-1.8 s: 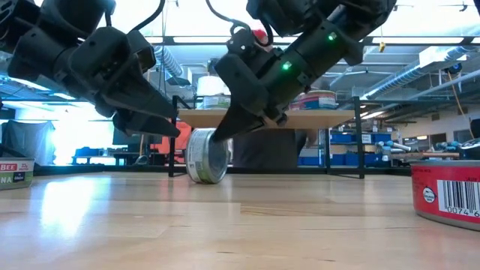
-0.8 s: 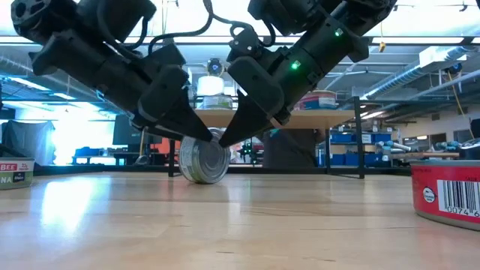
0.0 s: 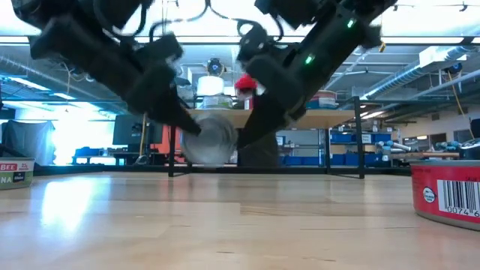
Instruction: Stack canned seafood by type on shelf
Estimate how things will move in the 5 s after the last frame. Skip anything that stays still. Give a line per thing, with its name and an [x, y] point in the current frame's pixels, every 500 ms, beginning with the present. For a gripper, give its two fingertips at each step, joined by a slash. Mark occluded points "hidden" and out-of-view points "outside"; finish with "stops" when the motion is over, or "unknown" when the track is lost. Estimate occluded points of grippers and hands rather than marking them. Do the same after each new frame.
green tuna can: [209, 140] [219, 62] [214, 80] [213, 90] [214, 94] [215, 97] [215, 101] stops
robot's left gripper: [194, 132]/[198, 133] [207, 53]/[209, 58] [207, 62]/[208, 72] [208, 85]/[209, 94] [209, 86]/[211, 98] [210, 88]/[212, 100] [212, 92]/[214, 101] [213, 98]/[215, 105] [223, 94]/[223, 94] [222, 97]/[222, 97] [219, 97]/[220, 97]
robot's right gripper: [239, 146]/[239, 146] [279, 90]/[279, 90] [281, 88]/[281, 88] [280, 88]/[280, 88] [279, 88]/[280, 88] [279, 88]/[280, 88] [279, 87]/[279, 87] [279, 88]/[279, 88] [289, 91]/[289, 91] [284, 91]/[285, 91] [286, 93]/[286, 93]

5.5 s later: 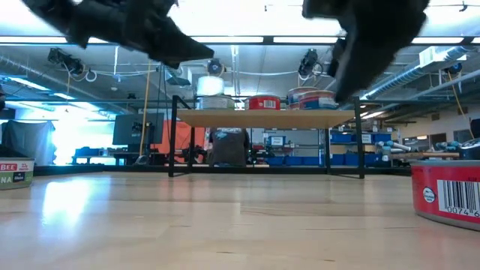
red albacore tuna can: [475, 195] [475, 195] [470, 195] [391, 187] [311, 180] [295, 178] [292, 178] [281, 161] [255, 135] [236, 136] [237, 143]
robot's left gripper: [213, 53]/[213, 53] [174, 62]/[174, 62] [169, 75]/[168, 75] [170, 77]/[169, 77] [166, 78]/[166, 77] [162, 89]/[161, 89] [167, 91]/[166, 91] stops
robot's right gripper: [340, 95]/[337, 100] [417, 122]/[408, 129] [430, 169]/[425, 172] [372, 170]/[373, 171] [318, 160]/[322, 162] [302, 120]/[298, 126] [304, 169]/[299, 166] [297, 155]/[297, 155] [263, 99]/[263, 99] [241, 104]/[241, 105] [230, 82]/[230, 82]

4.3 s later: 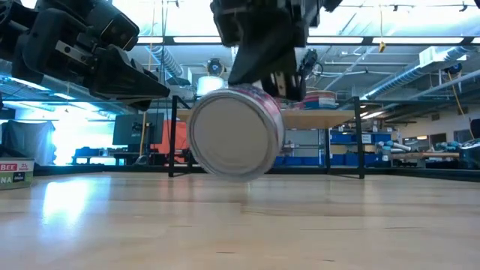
red albacore tuna can: [236, 133] [237, 140] [237, 147] [236, 150] [236, 150] [237, 150] [246, 150] [254, 126] [254, 78] [257, 70] [263, 88]
robot's right gripper: [235, 81]/[235, 82] [246, 114]/[246, 115] [229, 79]/[229, 79] [234, 79]/[237, 90] [226, 29]/[238, 65] [235, 82]/[250, 103] [247, 113]/[258, 127] [259, 123]/[260, 128] [254, 45]/[254, 36] [263, 77]/[261, 68] [264, 90]/[261, 76]

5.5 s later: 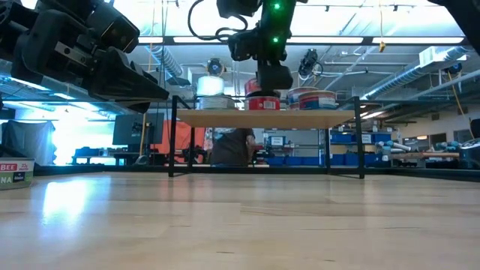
robot's left gripper: [165, 95]/[164, 94] [165, 95]/[164, 95] [164, 97]/[164, 97] [162, 104]/[161, 103] [157, 116]/[156, 116] [94, 117]/[93, 116] outside outside outside outside outside
robot's right gripper: [265, 96]/[261, 81] [260, 91]/[260, 79] [267, 92]/[268, 81] [249, 70]/[251, 67] [226, 94]/[226, 94] [225, 123]/[225, 123] [229, 119]/[229, 119] [220, 114]/[221, 113] stops

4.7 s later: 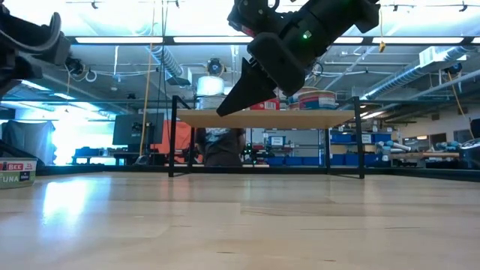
green Bumble Bee tuna can: [4, 173] [2, 173] [2, 173] [6, 173] [21, 176] [58, 178] [58, 178] [59, 177] [60, 176] [56, 176] [52, 177]
robot's left gripper: outside outside outside outside outside [72, 146]/[72, 146] [85, 133]/[85, 133] [80, 160]/[74, 160] [75, 162]/[70, 162] [61, 142]/[60, 142] [72, 152]/[69, 151]
robot's right gripper: [220, 113]/[220, 113] [220, 114]/[221, 113] [220, 114]/[221, 113] [220, 113]/[220, 113] [220, 113]/[221, 113] [230, 123]/[230, 123] stops

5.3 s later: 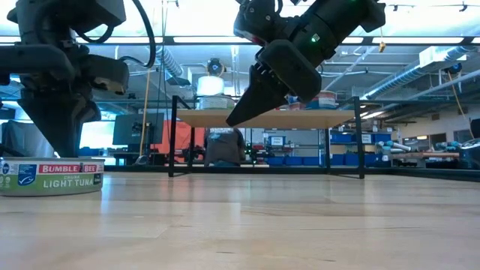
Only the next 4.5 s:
green Bumble Bee tuna can: [49, 177] [49, 177] [66, 176] [70, 176] [71, 176] [71, 176] [71, 176] [71, 176] [71, 176] [66, 177]
robot's left gripper: [70, 163]/[67, 162] [67, 163]/[67, 163] [84, 162]/[84, 162] [97, 137]/[97, 137] [88, 145]/[84, 140] [78, 162]/[74, 159] [79, 161]/[79, 161] [105, 142]/[105, 142] [84, 150]/[84, 150] [71, 160]/[71, 160]
robot's right gripper: [230, 123]/[230, 123] [230, 123]/[230, 123] [221, 107]/[221, 107] [217, 101]/[217, 101] [217, 101]/[217, 101] [217, 101]/[217, 101] [217, 101]/[217, 100] [215, 99]/[215, 99] [188, 60]/[188, 61] [116, 75]/[116, 75]

